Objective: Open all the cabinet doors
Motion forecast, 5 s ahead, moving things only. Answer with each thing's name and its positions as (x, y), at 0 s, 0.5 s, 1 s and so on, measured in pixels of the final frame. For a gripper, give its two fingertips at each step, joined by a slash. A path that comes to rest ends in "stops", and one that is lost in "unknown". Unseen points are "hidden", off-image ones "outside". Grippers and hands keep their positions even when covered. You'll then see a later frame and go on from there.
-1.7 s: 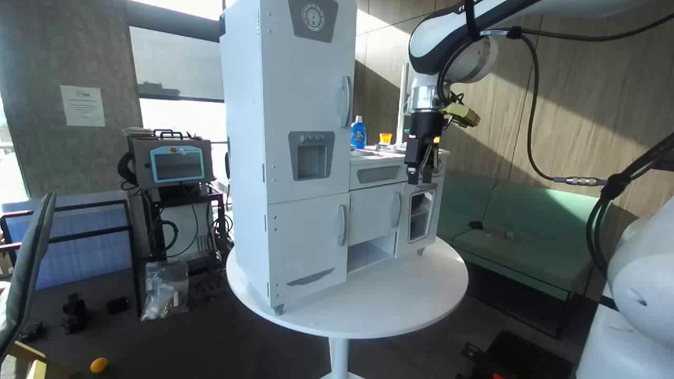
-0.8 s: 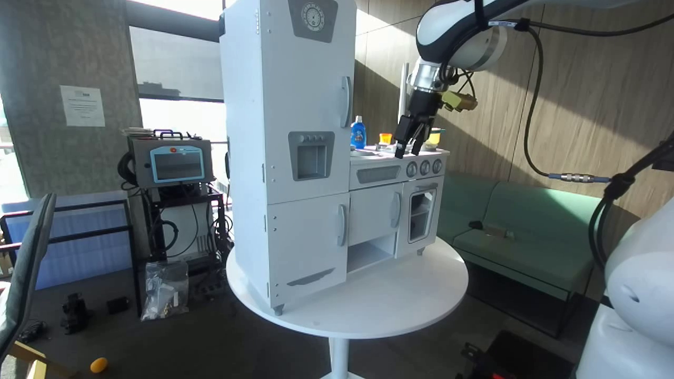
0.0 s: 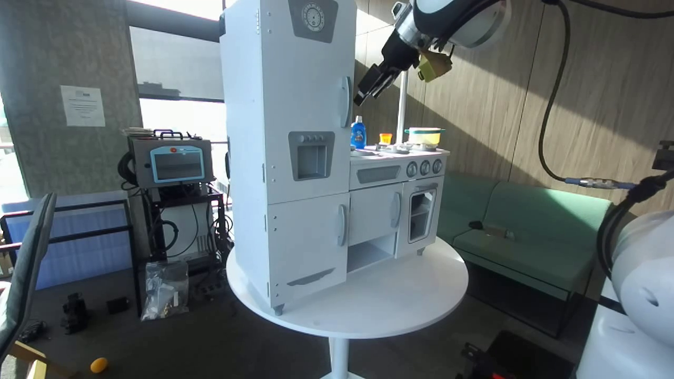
tall white door with toy ice dispenser: (309, 96) (309, 96) (312, 96) (316, 97) (317, 98) (316, 97) (318, 99) (316, 101) (289, 106) (254, 109) (238, 109)
gripper: (373, 96)/(357, 104) (347, 90)/(329, 99) (350, 91)/(334, 99) (361, 103)/(353, 108) (395, 97)/(386, 110) (410, 81)/(391, 93) (386, 76)/(361, 82) (377, 82)/(355, 86) (354, 90)/(336, 96) (307, 95)/(287, 107) (338, 118)/(322, 135)

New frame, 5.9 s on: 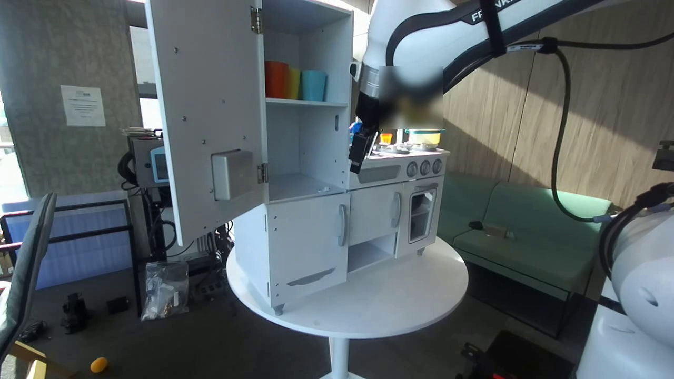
white door with gray handle and trim: (309, 248) (309, 248) (309, 248) (309, 248) (309, 248) (309, 248) (310, 250) (314, 254) (313, 262) (299, 277) (277, 288)
gripper: (367, 152)/(356, 171) (370, 189)/(366, 206) (368, 214)/(367, 230) (357, 206)/(357, 225) (344, 194)/(344, 216) (339, 189)/(339, 213) (345, 194)/(346, 218) (356, 209)/(360, 232) (362, 227)/(375, 251) (341, 249)/(365, 274) (329, 239)/(348, 267)

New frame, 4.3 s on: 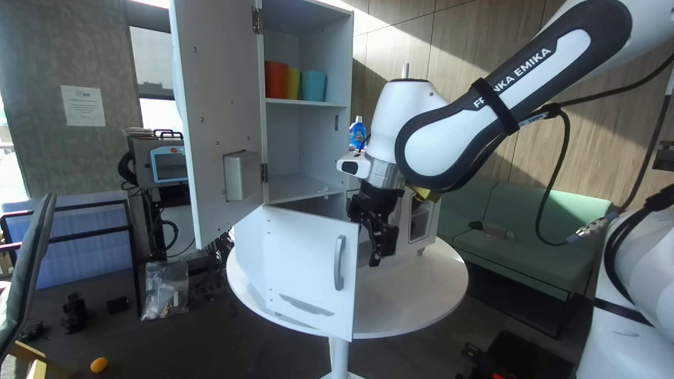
tall white door with toy ice dispenser: (220, 109) (220, 109) (214, 109) (207, 109) (202, 108) stops
white door with gray handle and trim: (310, 270) (286, 286) (267, 288) (248, 289) (234, 290) stops
gripper: (354, 239)/(373, 264) (326, 251)/(351, 279) (351, 224)/(362, 248) (382, 208)/(381, 224) (391, 209)/(379, 220) (394, 215)/(378, 223) (410, 211)/(392, 218) (408, 200)/(388, 206) (402, 202)/(383, 210) (401, 200)/(384, 209) (407, 200)/(389, 208)

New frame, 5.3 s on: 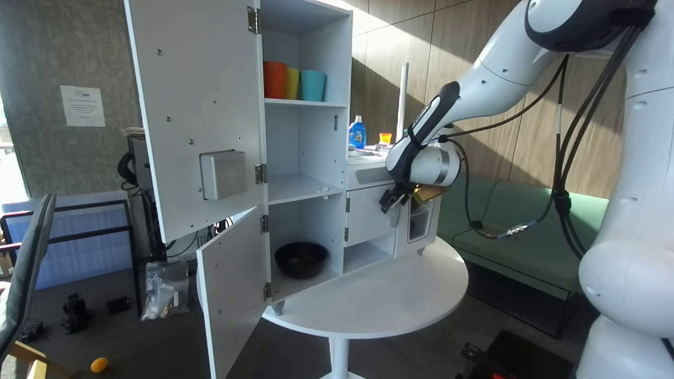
gripper: (402, 203)/(385, 211) (399, 206)/(385, 215) (408, 204)/(399, 212) (416, 205)/(407, 214) (408, 203)/(397, 212) (405, 205)/(394, 215) (412, 209)/(405, 219) (437, 213)/(434, 225) (450, 188)/(436, 199) (444, 175)/(421, 181) (427, 174)/(406, 183)

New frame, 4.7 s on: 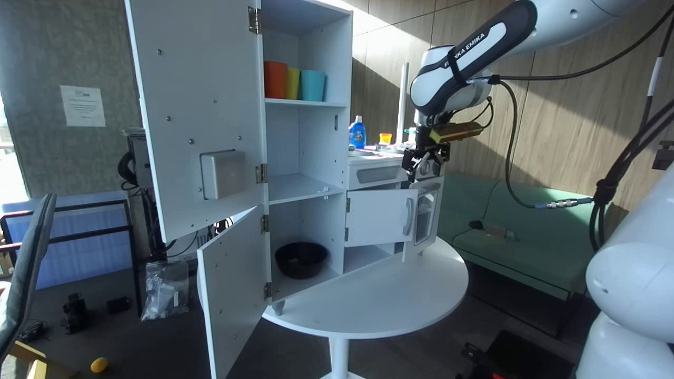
small white door with gray handle: (382, 217) (382, 217) (382, 217) (382, 217) (382, 217) (383, 218) (387, 223) (387, 227) (377, 234) (367, 238) (358, 239)
gripper: (436, 174)/(413, 181) (417, 176)/(400, 185) (410, 181)/(397, 191) (400, 179)/(387, 186) (402, 183)/(390, 189) (409, 185)/(396, 191) (419, 201)/(410, 204) (416, 204)/(409, 210) (403, 207)/(392, 219) (388, 208)/(372, 220) (397, 184)/(377, 188)

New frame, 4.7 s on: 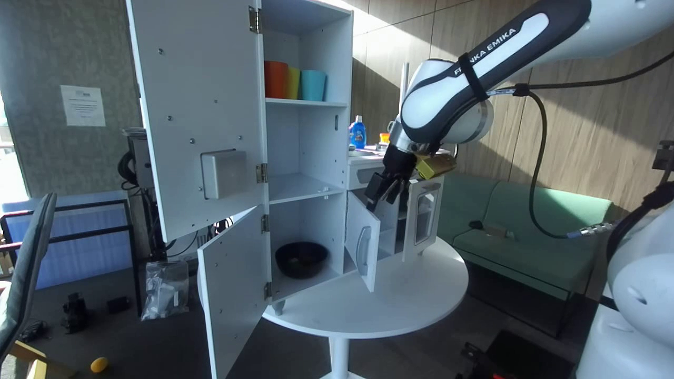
small white door with gray handle: (362, 239) (355, 239) (347, 240) stops
gripper: (389, 202)/(371, 211) (412, 171)/(389, 172) (437, 176)/(410, 175) (436, 187)/(409, 185) (434, 189)/(407, 186) (434, 189)/(408, 186) (430, 195)/(404, 189) (423, 203)/(400, 192) (418, 206)/(397, 192) (433, 205)/(413, 191) (433, 209)/(413, 194)

